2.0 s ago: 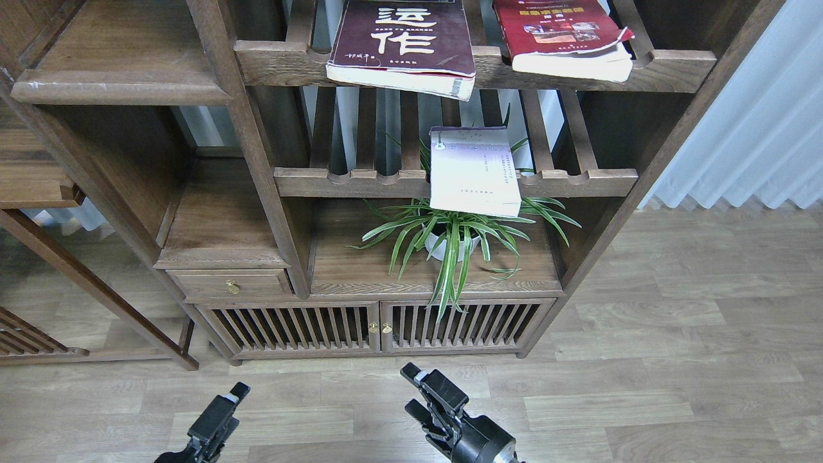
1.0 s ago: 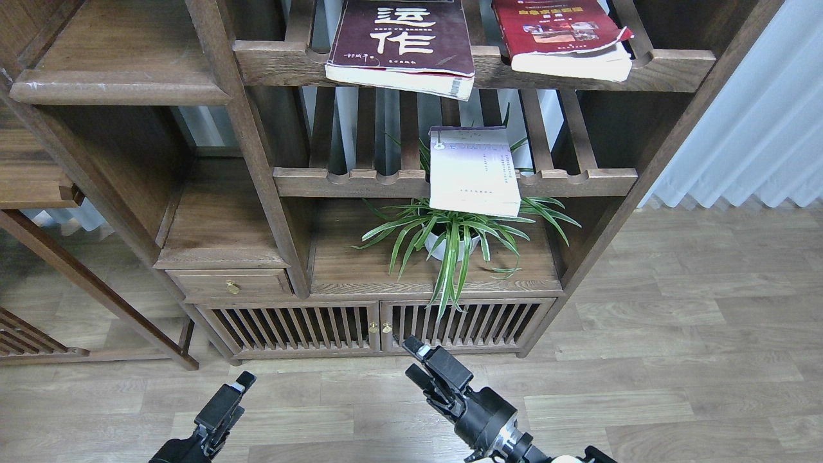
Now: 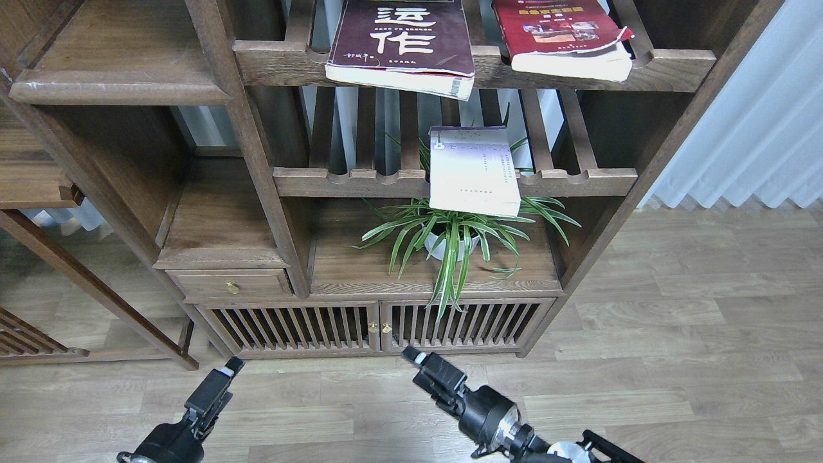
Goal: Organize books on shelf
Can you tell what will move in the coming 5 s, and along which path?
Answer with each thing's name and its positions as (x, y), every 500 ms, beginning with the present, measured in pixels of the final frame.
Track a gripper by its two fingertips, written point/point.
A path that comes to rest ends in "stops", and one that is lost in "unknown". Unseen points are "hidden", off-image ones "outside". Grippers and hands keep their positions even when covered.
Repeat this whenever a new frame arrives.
white book: (473, 171) (473, 171) (473, 171) (472, 171) (470, 167) (456, 184) (433, 233) (399, 314) (365, 359) (353, 373) (353, 371)
robot's left gripper: (223, 356)/(270, 386) (212, 363)/(258, 393) (194, 357)/(241, 386) (167, 351)/(216, 378) (144, 347)/(195, 372) (150, 342)/(201, 368) (166, 334)/(217, 358) (221, 333)/(270, 357) (281, 337)/(330, 360) (322, 341)/(346, 351) (343, 341)/(347, 344)
robot's right gripper: (424, 349)/(390, 392) (458, 263)/(419, 296) (473, 207)/(432, 238) (501, 184)/(467, 200) (489, 184)/(487, 185) (484, 187)/(482, 188) (455, 262)/(453, 264) (423, 331)/(421, 332) (390, 382)/(388, 384) (384, 385)/(381, 388) (384, 385)/(382, 388)

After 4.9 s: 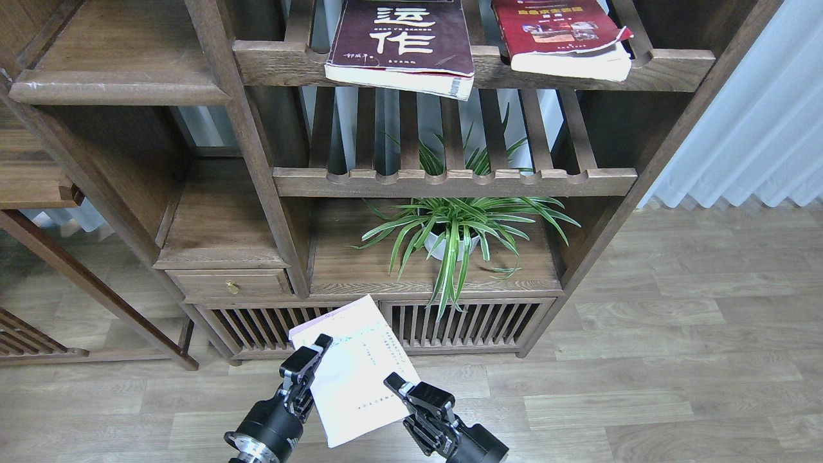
white book: (354, 370) (352, 373) (342, 370) (333, 368) (209, 262) (62, 180) (11, 110) (12, 23) hidden hidden (144, 3)
robot's left gripper: (341, 341)/(346, 343) (339, 347)/(343, 349) (320, 356)/(325, 359) (291, 336)/(295, 338) (186, 247)/(191, 250) (35, 166)/(41, 169) outside outside outside outside outside
robot's right gripper: (384, 385)/(381, 388) (387, 385)/(384, 387) (420, 363)/(386, 391) (435, 348)/(393, 382) (446, 343)/(405, 376) (445, 346)/(404, 379) (444, 346)/(403, 379) stops

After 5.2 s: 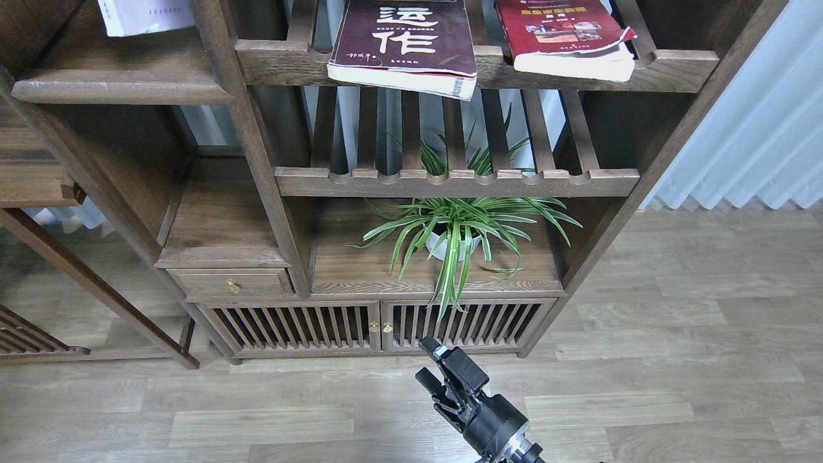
white book: (144, 3) (144, 19) stops
robot's left gripper: outside outside outside outside outside outside/(47, 4) (74, 80)/(115, 149) (101, 182)/(142, 237) (87, 193)/(130, 247) (77, 191)/(122, 245) (56, 181)/(104, 235)
robot's right gripper: (438, 342)/(397, 376) (438, 341)/(396, 376) (438, 341)/(397, 376) (438, 342)/(397, 376) (437, 343)/(396, 377) (438, 343)/(396, 378) (435, 345)/(394, 381) (429, 267)/(385, 307) (489, 150)/(434, 184) (544, 85)/(485, 113) (596, 48)/(533, 72)

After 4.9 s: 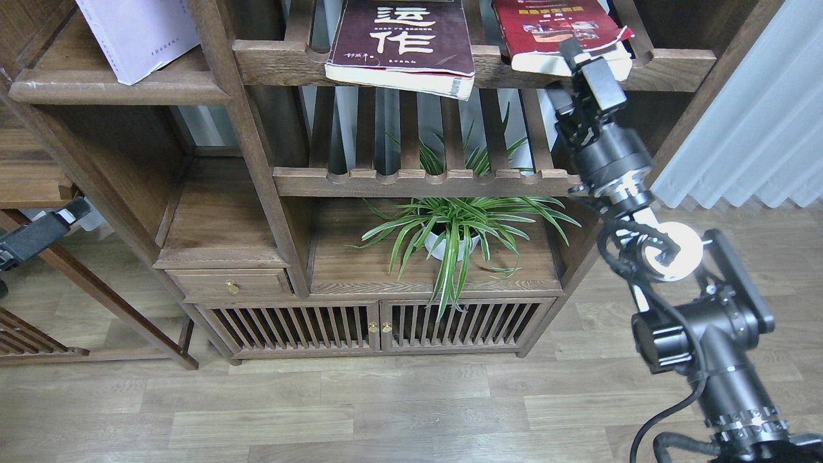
red book: (561, 28) (561, 28) (559, 27) (568, 52) (564, 152) (520, 237) (446, 294) (397, 334) (375, 348) (369, 356) (368, 356)
robot's left gripper: (59, 183)/(107, 237) (36, 171)/(89, 225) (15, 162)/(73, 217) (7, 158)/(69, 212) (41, 173)/(103, 222) (150, 239)/(203, 277) (238, 304)/(282, 341) (318, 343)/(362, 377) (356, 361)/(388, 389) (364, 350)/(371, 355) (355, 335)/(357, 337)
robot's right gripper: (582, 56)/(520, 82) (596, 46)/(542, 65) (578, 37)/(575, 37) (585, 65)/(582, 65) (597, 180)/(595, 180) (536, 270)/(533, 270) (463, 316)/(461, 317) (413, 355)/(411, 356) (400, 360)/(398, 361) (395, 366)/(393, 368) (408, 362)/(379, 389)

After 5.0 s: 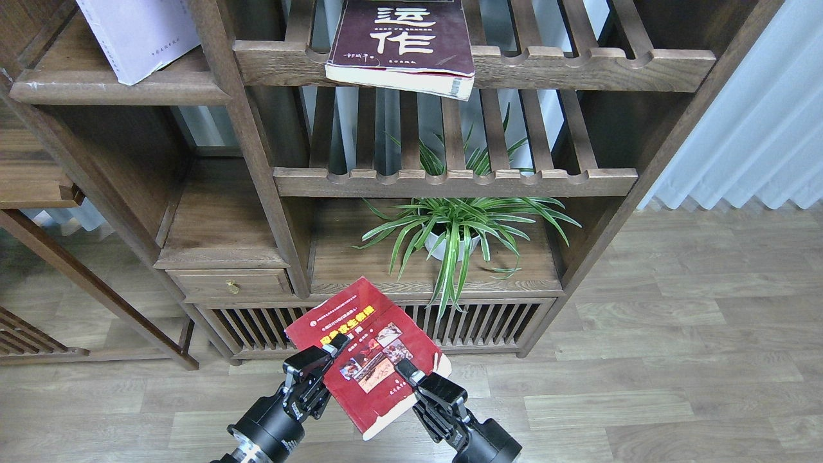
white book: (140, 22) (140, 22) (140, 22) (140, 22) (140, 22) (140, 22) (145, 22) (152, 21) stops
red book: (368, 356) (241, 309) (82, 230) (6, 140) (10, 42) (21, 13) hidden hidden hidden (108, 5) (130, 21)
robot's left gripper: (355, 335)/(357, 337) (263, 301)/(265, 303) (85, 216)/(89, 218) outside outside outside outside outside outside outside outside
robot's right gripper: (409, 362)/(378, 390) (414, 357)/(372, 404) (411, 364)/(370, 411) (416, 328)/(374, 373) (418, 328)/(375, 373) (419, 330)/(377, 374) (419, 327)/(376, 372) (419, 304)/(376, 347) (423, 297)/(378, 339) stops

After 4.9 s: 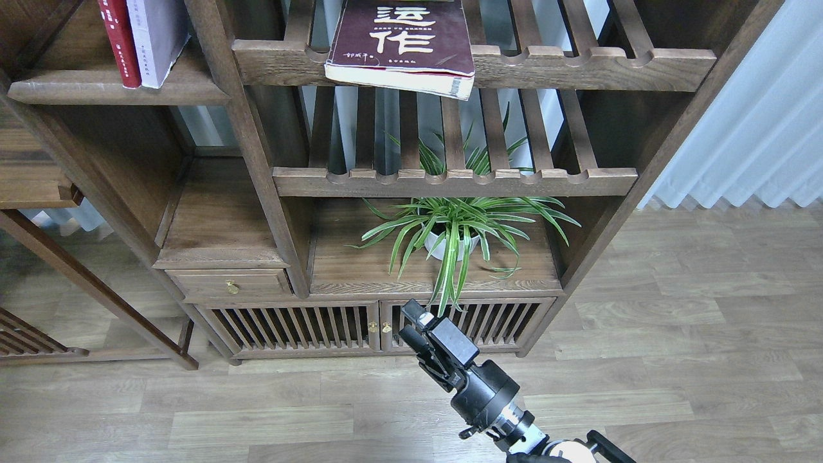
maroon book with large white characters: (403, 37) (403, 37) (403, 37) (403, 37) (403, 37) (404, 33) (403, 94) (399, 174) (361, 260) (349, 303) (342, 326)
robot's left gripper: outside outside (35, 57)/(95, 122) (37, 138)/(94, 194) (31, 143)/(89, 198) (26, 148)/(85, 203) (34, 180)/(100, 227) (104, 257)/(160, 295) (211, 303)/(260, 336) (236, 280)/(287, 310) (294, 298)/(316, 309)
robot's right gripper: (422, 298)/(378, 339) (428, 280)/(383, 319) (429, 228)/(382, 269) (411, 121)/(362, 166) (430, 68)/(394, 94) (431, 60)/(429, 61) (426, 68)/(424, 69) (425, 216)/(422, 217) (384, 284)/(382, 285) (382, 323)/(380, 324) (363, 350)/(361, 352)

